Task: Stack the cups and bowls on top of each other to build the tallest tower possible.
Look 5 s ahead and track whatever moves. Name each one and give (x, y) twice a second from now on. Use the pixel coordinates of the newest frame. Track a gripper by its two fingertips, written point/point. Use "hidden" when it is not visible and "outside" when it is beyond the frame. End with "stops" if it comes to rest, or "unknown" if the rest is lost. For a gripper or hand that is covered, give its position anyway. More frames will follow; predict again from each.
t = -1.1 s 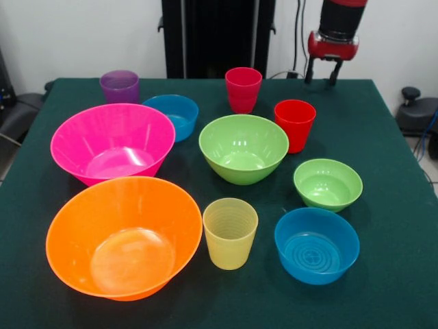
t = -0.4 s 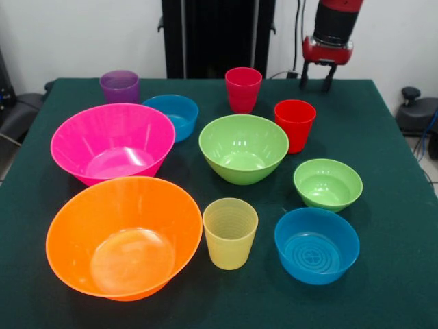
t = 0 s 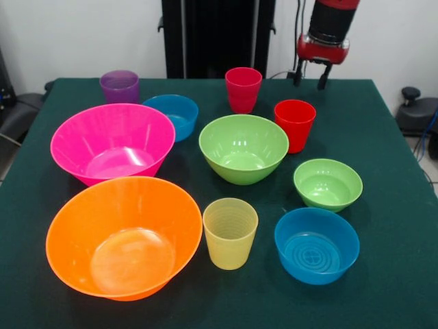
red plastic cup: (295, 125) (295, 125) (295, 125) (295, 125) (295, 125) (295, 125) (295, 125) (295, 124) (292, 119) (287, 112) (280, 110)
gripper: (320, 88)/(302, 85) (315, 79)/(297, 75) (339, 81)/(319, 77) (364, 89)/(343, 85) (350, 96)/(328, 91) (321, 101)/(300, 95) (319, 103)/(297, 97) (322, 112)/(302, 107) (313, 119)/(293, 114) (307, 117)/(288, 113) (303, 115)/(284, 111)

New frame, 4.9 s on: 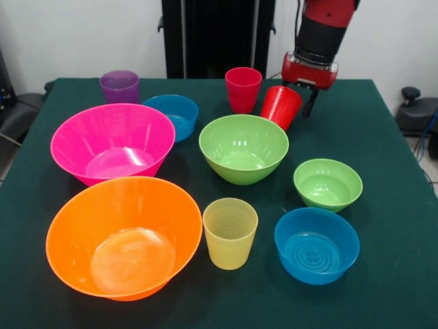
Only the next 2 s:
red plastic cup: (281, 110) (278, 110) (283, 114) (294, 121) (294, 119)
gripper: (303, 115)/(284, 111) (304, 111)/(284, 106) (310, 101)/(289, 96) (314, 98)/(292, 92) (313, 97)/(291, 91)

